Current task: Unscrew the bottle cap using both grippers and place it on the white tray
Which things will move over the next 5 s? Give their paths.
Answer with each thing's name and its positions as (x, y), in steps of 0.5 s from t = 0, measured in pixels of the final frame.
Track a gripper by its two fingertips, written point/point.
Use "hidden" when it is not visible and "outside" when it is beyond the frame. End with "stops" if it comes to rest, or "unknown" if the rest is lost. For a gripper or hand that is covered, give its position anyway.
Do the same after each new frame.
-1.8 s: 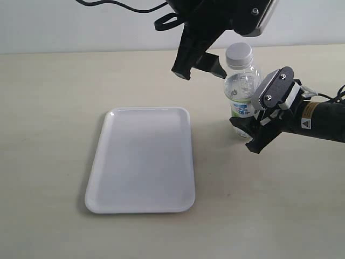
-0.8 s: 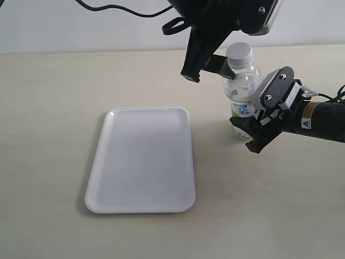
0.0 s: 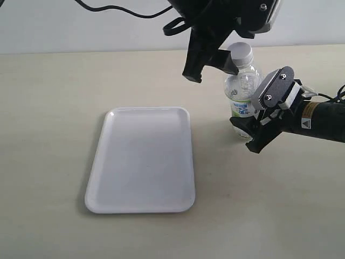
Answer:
robot's left gripper: (250, 38)/(233, 74) (245, 43)/(231, 72) (243, 42)/(230, 70) (244, 43)/(237, 70) (241, 42)/(243, 68) (241, 42)/(243, 67) (240, 40)/(247, 65) (240, 41)/(248, 64) (240, 30)/(252, 65) (242, 32)/(246, 70) (242, 25)/(231, 67)

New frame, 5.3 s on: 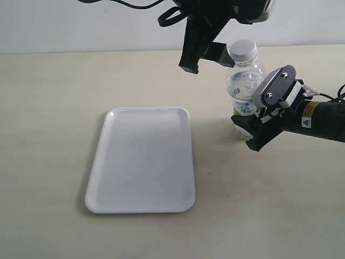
robot's left gripper: (249, 23)/(230, 65) (251, 26)/(233, 67) (249, 31)/(231, 71) (249, 33)/(230, 73) (244, 42)/(235, 63) (241, 50)/(240, 51) (251, 32)/(231, 76) (251, 32)/(232, 76) (251, 33)/(232, 76) (248, 40)/(234, 72) (247, 48)/(231, 81)

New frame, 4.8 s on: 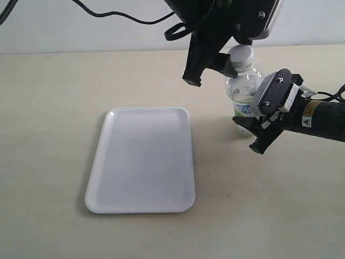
white bottle cap: (241, 56) (241, 56) (241, 56) (241, 56) (240, 53) (197, 18) (144, 70) (146, 120) (150, 139) (150, 144) (149, 146)
clear bottle with lime label: (245, 94) (245, 94) (245, 94) (245, 94) (245, 93) (246, 91) (248, 90) stops
robot's left gripper: (247, 44)/(232, 77) (246, 44)/(230, 77) (244, 44)/(232, 71) (241, 46)/(232, 72) (231, 47)/(240, 69) (185, 11)/(190, 37) (142, 65)/(142, 86) (149, 115)/(145, 134) (150, 133)/(146, 152) (151, 136)/(146, 155) (152, 130)/(146, 158)

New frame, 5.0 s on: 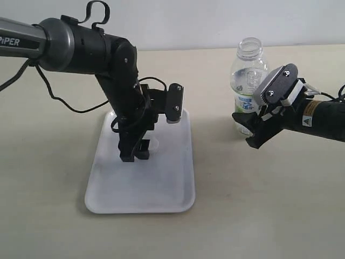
robot's left gripper: (152, 130)/(146, 158) (155, 103)/(154, 133) (158, 100)/(158, 130) (159, 98)/(160, 128) (159, 96)/(160, 127) (160, 93)/(162, 124) (163, 87)/(165, 118) (163, 86)/(166, 115) (165, 87)/(165, 87) (123, 15)/(123, 15) (66, 42)/(66, 42)
robot's right gripper: (233, 115)/(251, 95) (227, 109)/(247, 95) (224, 118)/(242, 102) (220, 113)/(242, 94) (223, 94)/(247, 74) (227, 74)/(254, 56) (234, 41)/(265, 22) outside (305, 12)/(305, 11) (339, 69)/(339, 69) (320, 114)/(320, 114)

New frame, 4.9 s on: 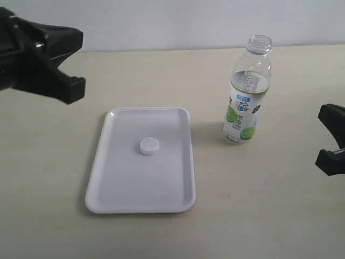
robot's left gripper: (81, 36)/(82, 36) outside/(0, 91) outside (6, 121)/(6, 121) (6, 121)/(6, 121) (6, 121)/(6, 121) (6, 121)/(7, 121) (6, 121)/(7, 121) (6, 122)/(7, 122) outside outside
robot's right gripper: (322, 111)/(322, 111) (311, 123)/(311, 123) (310, 124)/(311, 124) (310, 124)/(311, 124) (335, 117)/(335, 116) outside outside stops

